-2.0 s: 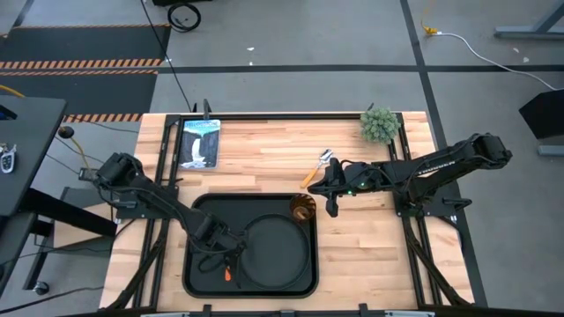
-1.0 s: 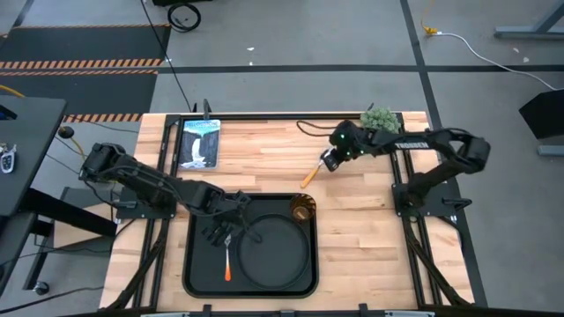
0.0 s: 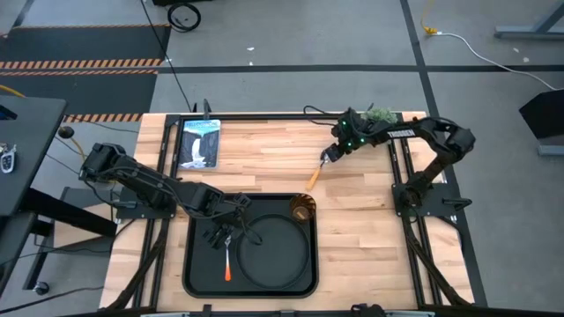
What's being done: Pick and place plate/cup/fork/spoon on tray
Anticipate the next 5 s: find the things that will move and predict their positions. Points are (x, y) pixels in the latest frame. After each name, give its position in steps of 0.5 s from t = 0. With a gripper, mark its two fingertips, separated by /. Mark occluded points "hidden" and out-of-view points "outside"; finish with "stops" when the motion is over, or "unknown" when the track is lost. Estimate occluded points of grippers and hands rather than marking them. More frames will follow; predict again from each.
spoon with orange handle: (318, 170) (318, 172) (323, 170) (321, 171) (314, 173) (304, 173) (294, 173) (294, 172) (279, 189) (256, 214) (226, 244)
left gripper: (204, 236)/(216, 248) (204, 236)/(216, 248) (208, 235)/(219, 247) (232, 222)/(239, 227) (270, 199)/(271, 195) (297, 186)/(294, 175) (296, 188)/(294, 180) (294, 183)/(293, 180) (274, 201)/(273, 199) (251, 228)/(248, 226) (225, 260)/(220, 259)
right gripper: (322, 155)/(328, 161) (321, 156)/(325, 162) (320, 150)/(326, 158) (318, 148)/(322, 156) (314, 149)/(316, 154) (307, 151)/(308, 155) (300, 149)/(300, 152) (298, 150)/(299, 153) (314, 165)/(313, 174) (322, 168)/(320, 180) (324, 164)/(321, 175)

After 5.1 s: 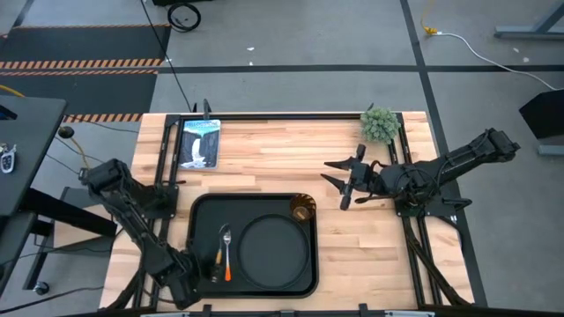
left gripper: (219, 267)/(215, 266) (219, 265)/(215, 264) (219, 263)/(214, 261) (212, 259)/(208, 256) (209, 258)/(204, 256) (213, 263)/(208, 261) (220, 249)/(209, 243) (232, 241)/(219, 226) (259, 249)/(258, 223) (267, 220)/(268, 207) (248, 186)/(249, 182)
right gripper: (324, 163)/(321, 174) (324, 167)/(321, 178) (323, 171)/(321, 182) (323, 172)/(321, 182) (323, 175)/(321, 186) (323, 176)/(322, 188) (324, 178)/(323, 190) (344, 171)/(344, 182) (350, 176)/(350, 185) (351, 176)/(351, 182) (351, 172)/(351, 178)

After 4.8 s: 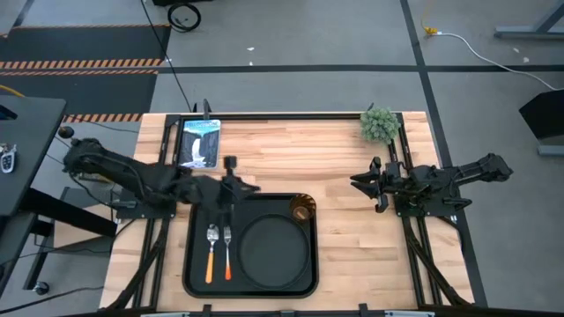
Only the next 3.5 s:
left gripper: (259, 191)/(260, 188) (232, 177)/(232, 174) (216, 174)/(216, 171) (218, 185)/(218, 182) (219, 196)/(219, 194) stops
right gripper: (350, 177)/(351, 183) (352, 165)/(351, 171) (352, 158)/(352, 163) stops

